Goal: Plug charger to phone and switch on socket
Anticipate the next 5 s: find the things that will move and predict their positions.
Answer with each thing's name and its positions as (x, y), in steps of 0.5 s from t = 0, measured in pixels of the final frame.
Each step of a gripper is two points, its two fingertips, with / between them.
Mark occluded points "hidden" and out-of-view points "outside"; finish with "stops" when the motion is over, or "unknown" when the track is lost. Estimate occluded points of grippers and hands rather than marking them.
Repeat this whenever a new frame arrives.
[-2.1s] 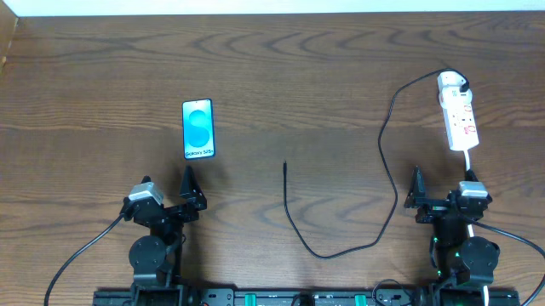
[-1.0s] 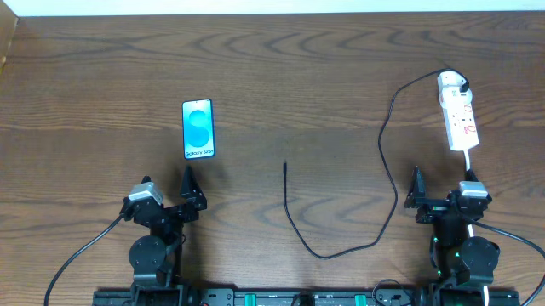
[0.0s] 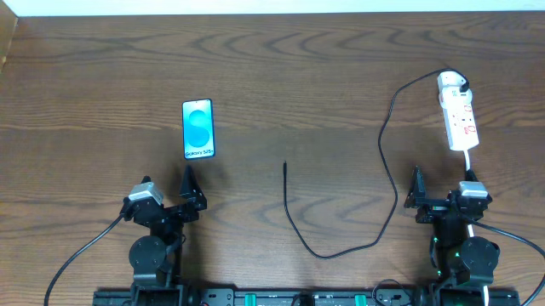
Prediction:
robot's left gripper: (150, 178)/(188, 168) (150, 178)/(188, 168) (150, 178)/(188, 168) (150, 178)/(188, 168) (154, 180)/(193, 173) (144, 172)/(188, 164) (138, 138)/(185, 131) (151, 106)/(194, 101) (165, 126)/(205, 122) (164, 122)/(204, 118) (168, 118)/(207, 114)

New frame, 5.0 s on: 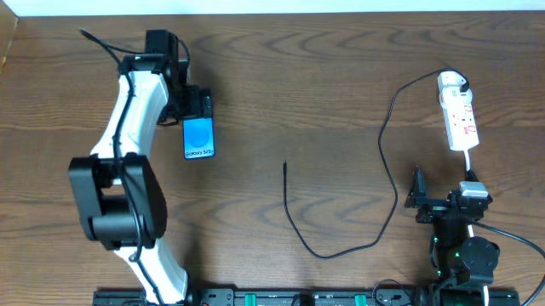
robot's left gripper: (168, 118)/(207, 114) (173, 121)/(211, 116) (175, 125)/(212, 120) (183, 126)/(219, 122) (180, 125)/(216, 120) (179, 128)/(214, 123) stops

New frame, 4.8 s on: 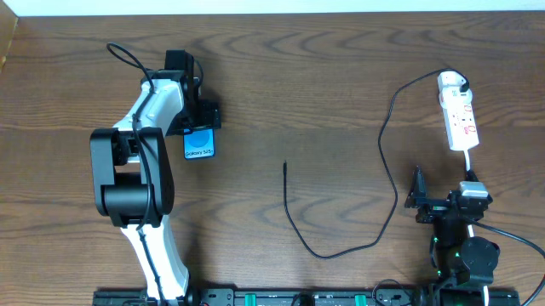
smartphone with blue screen: (198, 129) (198, 129) (198, 129) (198, 129) (198, 129) (198, 129) (198, 129) (198, 130) (197, 130) (204, 128) (228, 118)
robot's left gripper: (181, 131)/(214, 126) (182, 131)/(213, 126) (182, 131)/(213, 126) (183, 130)/(212, 126) (184, 130)/(211, 126) (185, 130)/(210, 126) (185, 130)/(210, 126) (184, 131)/(210, 127) (183, 129)/(209, 126) (190, 128)/(216, 123) (220, 117)/(240, 102)

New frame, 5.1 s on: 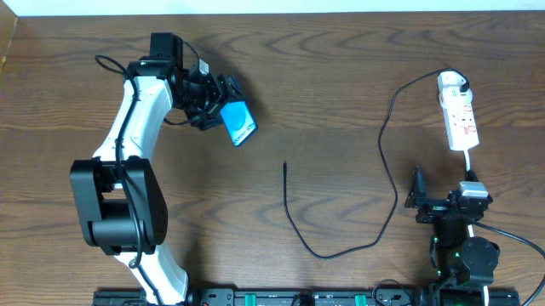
smartphone with blue screen: (234, 116) (254, 107) (262, 100) stops
robot's left gripper: (227, 117)/(244, 98) (252, 114)/(259, 86) (260, 112)/(262, 79) stops

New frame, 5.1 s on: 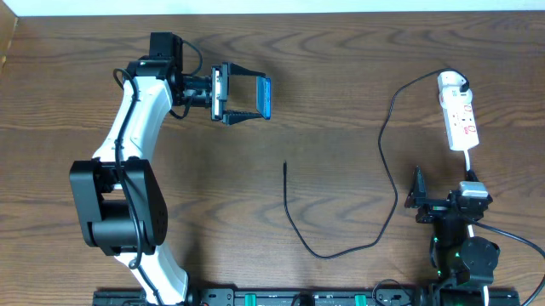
smartphone with blue screen: (264, 97) (262, 95) (260, 94) (259, 93) (258, 93) (258, 93) (257, 93) (255, 93) (262, 89) (275, 85) (293, 84)
robot's left gripper: (262, 110)/(263, 77) (260, 110)/(262, 78) (257, 102)/(260, 71) (255, 103)/(259, 73) (254, 101)/(259, 71) (254, 101)/(258, 71) (253, 101)/(258, 71) (252, 102)/(257, 72) (265, 98)/(272, 69) (268, 92)/(274, 62) (290, 97)/(298, 68)
robot's right gripper: (417, 169)/(466, 171) (417, 169)/(466, 171) (418, 169)/(466, 172) (425, 162)/(476, 165) (427, 155)/(479, 157) (401, 108)/(447, 98) (378, 75)/(411, 61) (373, 59)/(403, 48) (318, 84)/(343, 74) (289, 100)/(315, 89) (289, 101)/(317, 92)

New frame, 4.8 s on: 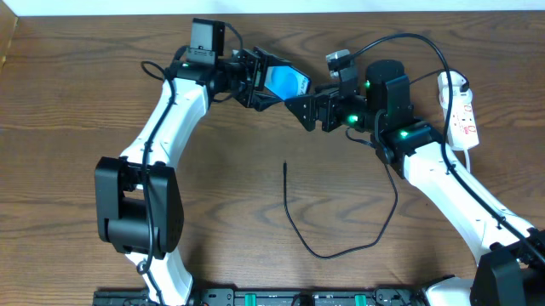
smartphone with blue screen: (287, 82) (300, 86) (310, 89) (314, 92) (313, 91) (317, 88) (372, 65) (341, 59) (321, 54) stops
robot's left gripper: (281, 94)/(289, 65) (298, 98)/(306, 69) (306, 100)/(315, 71) (306, 101)/(316, 71) (305, 100)/(314, 71) (305, 104)/(316, 66) (308, 85)/(319, 47) (302, 52)/(310, 14) (305, 51)/(311, 16) (311, 42)/(313, 29) (312, 37)/(312, 36)
robot's right gripper: (287, 102)/(314, 91) (293, 98)/(320, 92) (300, 95)/(321, 92) (306, 94)/(318, 92) (310, 94)/(311, 94) (318, 90)/(318, 90) (367, 67)/(367, 67) (338, 53)/(338, 53) (320, 57)/(320, 57) (317, 58)/(316, 58) (318, 49)/(315, 64)

